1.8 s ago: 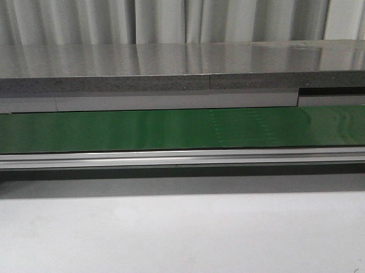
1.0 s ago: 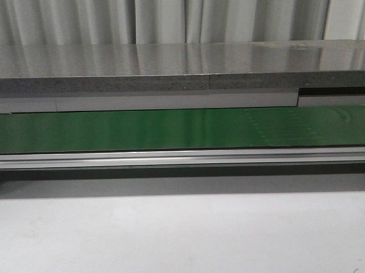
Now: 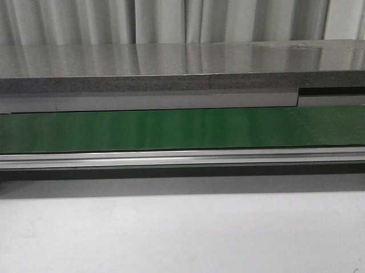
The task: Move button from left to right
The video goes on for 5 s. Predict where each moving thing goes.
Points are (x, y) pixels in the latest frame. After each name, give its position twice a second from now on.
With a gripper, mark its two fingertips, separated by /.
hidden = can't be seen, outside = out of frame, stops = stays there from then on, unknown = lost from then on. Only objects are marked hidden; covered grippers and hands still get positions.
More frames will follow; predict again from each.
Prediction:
black push button with yellow cap: hidden hidden hidden (3, 119) (17, 121) (37, 124) (63, 123) (92, 123) (120, 122) (148, 122) (175, 121)

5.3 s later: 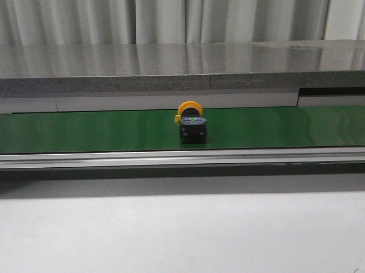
black push button with yellow cap: (192, 121) (220, 120) (248, 119) (277, 119) (306, 119) (325, 119) hidden hidden hidden hidden hidden
robot's right gripper: outside outside outside (339, 56)/outside (308, 96)/(352, 97) (309, 128)/(340, 127) (325, 94)/(348, 93) outside outside outside outside

